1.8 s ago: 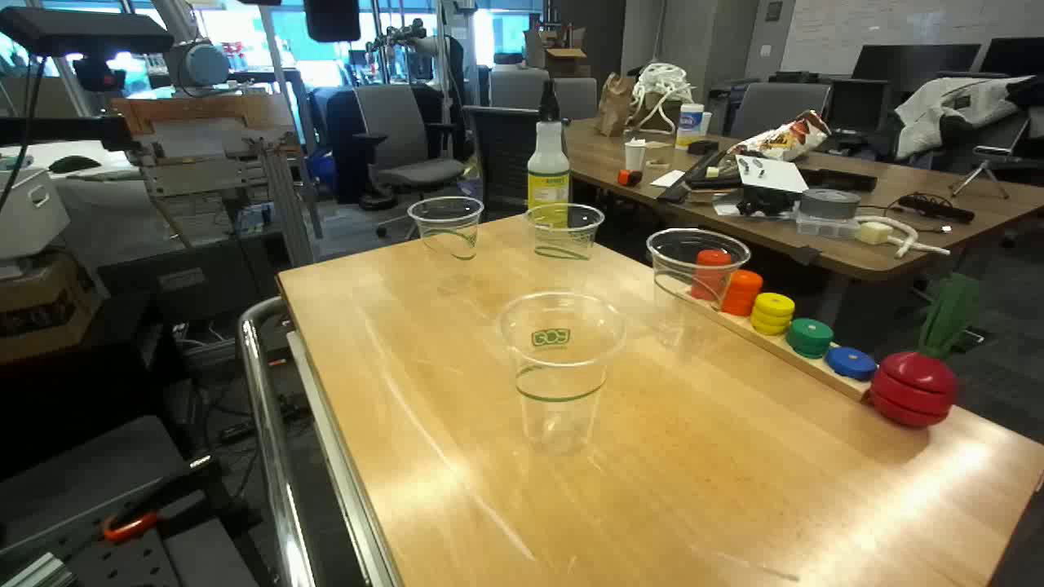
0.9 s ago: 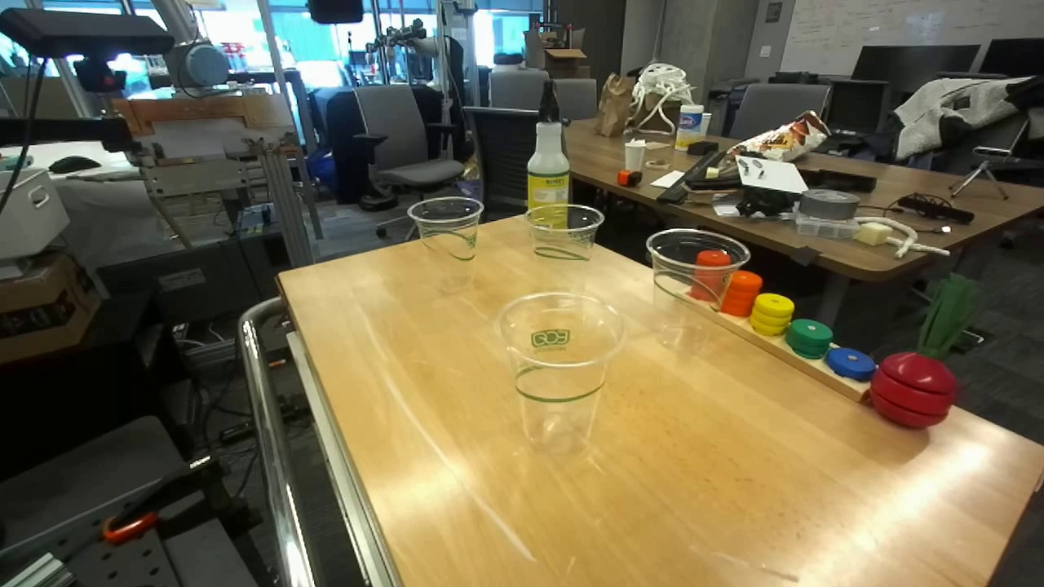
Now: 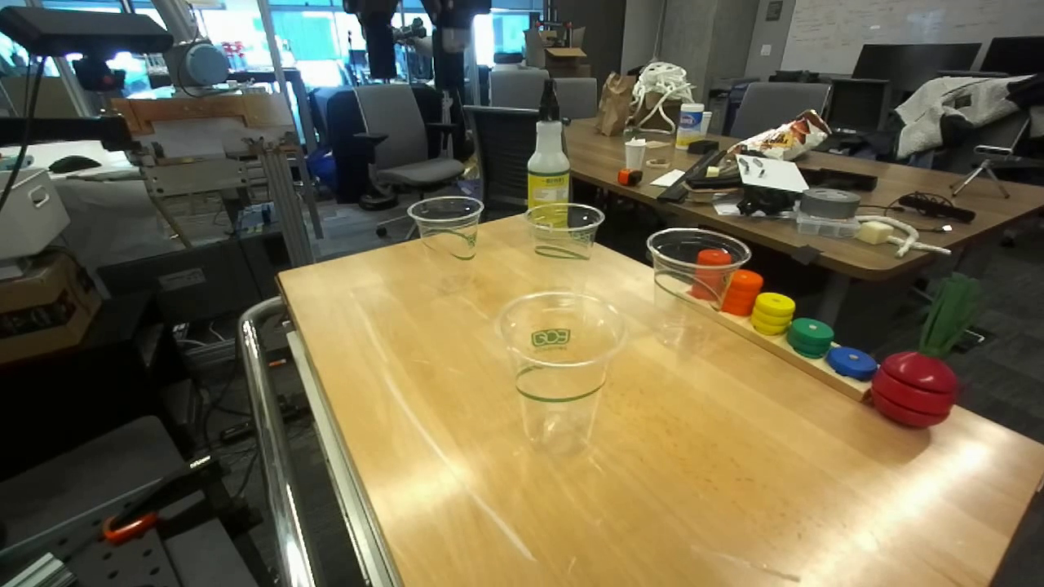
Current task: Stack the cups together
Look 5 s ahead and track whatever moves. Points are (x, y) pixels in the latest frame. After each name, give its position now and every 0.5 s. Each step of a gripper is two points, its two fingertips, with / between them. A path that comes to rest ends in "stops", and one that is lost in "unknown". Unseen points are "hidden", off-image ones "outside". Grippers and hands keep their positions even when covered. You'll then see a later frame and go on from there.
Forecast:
clear plastic cup with green stripe: (449, 238) (449, 238) (449, 238) (449, 238) (449, 238) (452, 238) (454, 238) (434, 200) (467, 125) (531, 102) (543, 98)
gripper: (451, 91)/(389, 82) (470, 162)/(426, 144) (442, 194)/(407, 170) (439, 209)/(404, 186) (449, 239)/(417, 215) (448, 239)/(435, 230) (447, 230)/(445, 228) (421, 196)/(418, 194) (451, 78)/(449, 76) (532, 72)/(530, 69) (547, 69)/(545, 66)

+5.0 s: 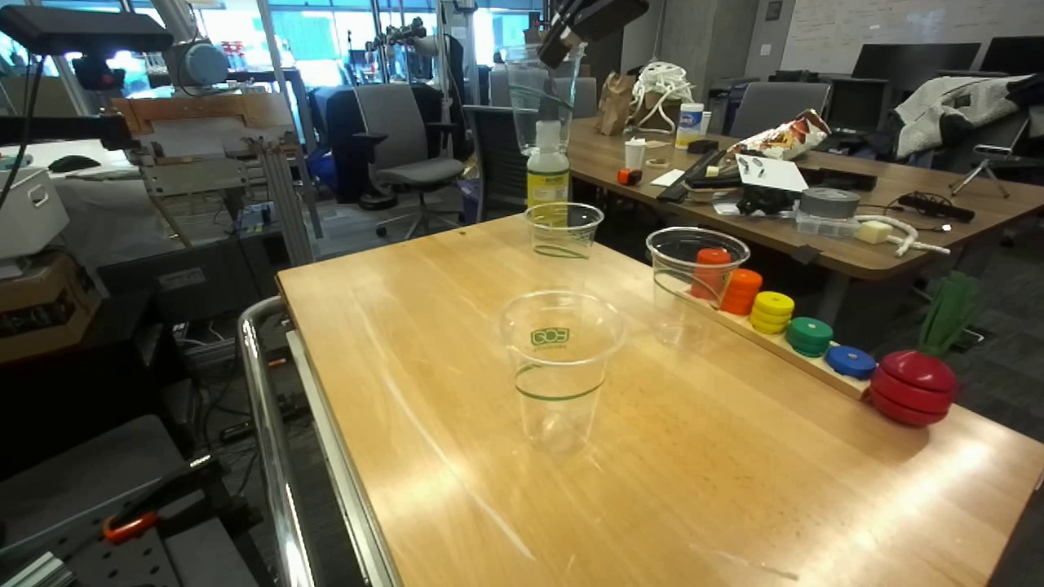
clear plastic cup with green stripe: (543, 98) (546, 112) (548, 126) (558, 159) (554, 187) (552, 231) (552, 239) stops
gripper: (547, 69)/(545, 66) (545, 46)/(543, 43) (557, 102)/(555, 99) (571, 137)/(569, 134) (562, 164)/(559, 160) (559, 198)/(547, 180) (600, 221)/(557, 180) (621, 175)/(563, 157) (585, 166)/(545, 160) (569, 210)/(545, 198) (566, 227)/(551, 210)

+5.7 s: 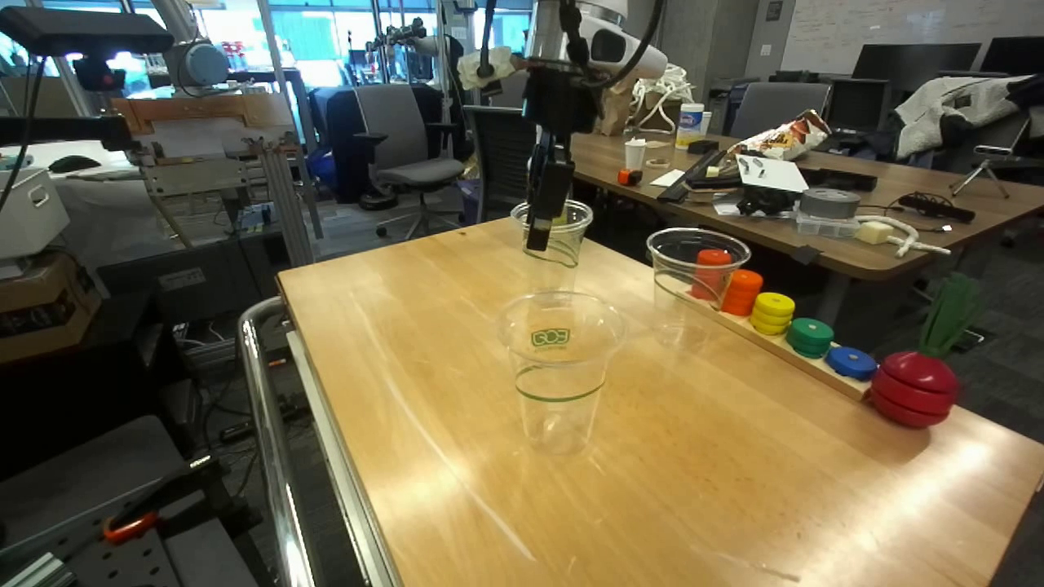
clear plastic cup with green stripe: (553, 243) (545, 239) (537, 235) (611, 144) (668, 130) (687, 163) (678, 206) (662, 253) (659, 261) (665, 255) (670, 251)
clear plastic cup with green stripe: (553, 249) (545, 245) (537, 241) (613, 153) (668, 140) (687, 173) (678, 215) (662, 261) (659, 269) (665, 263) (670, 259)
clear plastic cup with green stripe: (690, 287) (690, 287) (690, 287) (690, 287) (690, 287) (690, 287) (679, 292) (659, 301) (659, 303) (663, 306) (669, 310)
gripper: (537, 252)/(533, 241) (534, 238)/(533, 236) (529, 221)/(530, 218) (594, 124)/(595, 121) (661, 103)/(662, 99) (674, 157)/(675, 152) (667, 189)/(669, 185) (644, 237)/(646, 233) (644, 248)/(645, 244) (650, 238)/(651, 234) (658, 231)/(659, 227)

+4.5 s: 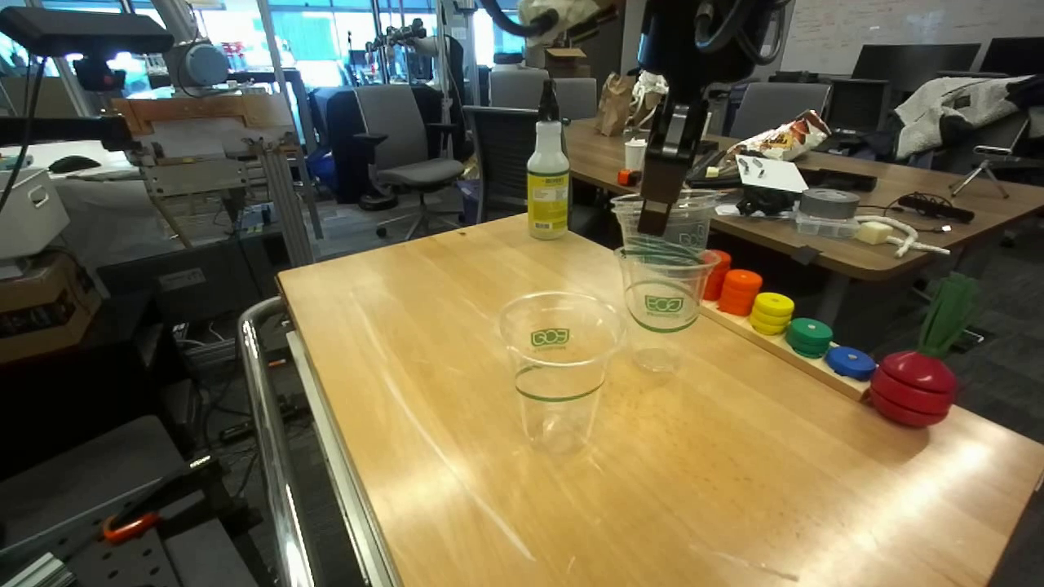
clear plastic cup with green stripe: (666, 254) (671, 254) (675, 303) stops
clear plastic cup with green stripe: (666, 263) (671, 262) (674, 310) stops
gripper: (651, 237)/(652, 233) (659, 233)/(660, 229) (666, 263)/(671, 242) (668, 254)/(672, 208) (680, 171)/(641, 163) (699, 157)/(640, 148) (708, 223)/(648, 199) (715, 261)/(655, 231) (726, 303)/(666, 265) (708, 328)/(679, 305) (702, 308)/(695, 303)

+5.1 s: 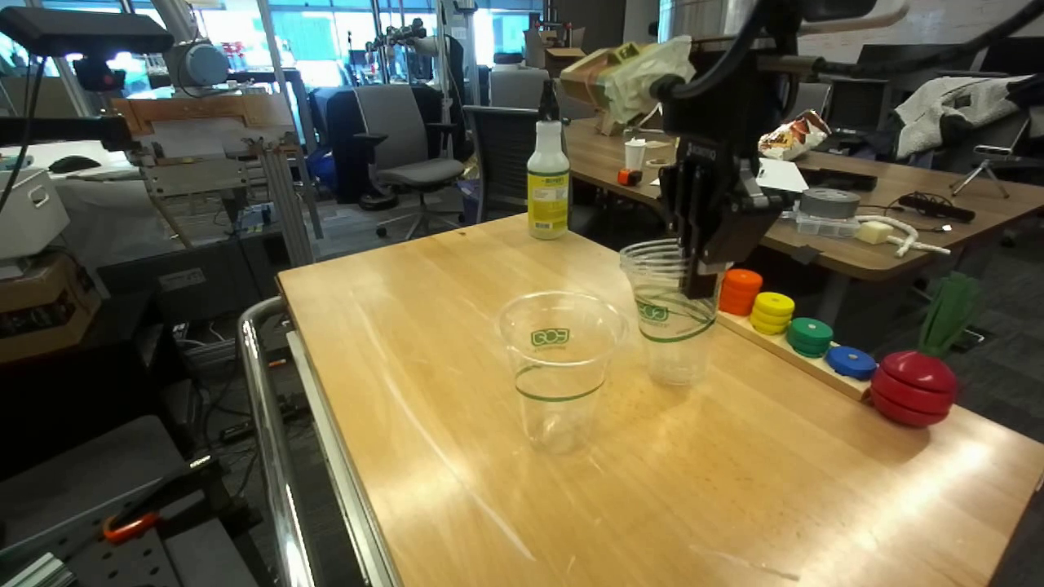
clear plastic cup with green stripe: (672, 303) (685, 204) (680, 114) (574, 134) (538, 180) (538, 203) (540, 226) (557, 253) (567, 292) (565, 349) (564, 369)
clear plastic cup with green stripe: (674, 311) (687, 213) (681, 124) (576, 146) (540, 192) (540, 214) (541, 237) (558, 264) (567, 302) (565, 357) (564, 375)
clear plastic cup with green stripe: (674, 320) (688, 223) (683, 136) (578, 158) (542, 203) (541, 225) (542, 249) (558, 276) (567, 313) (565, 364) (564, 382)
gripper: (700, 302)/(694, 297) (733, 229)/(729, 225) (705, 86)/(700, 82) (569, 117)/(566, 112) (535, 184)/(534, 178) (544, 192)/(543, 185) (538, 234)/(537, 226) (552, 274)/(551, 266) (580, 295)/(578, 280) (583, 329)/(576, 255) (549, 218)/(521, 147)

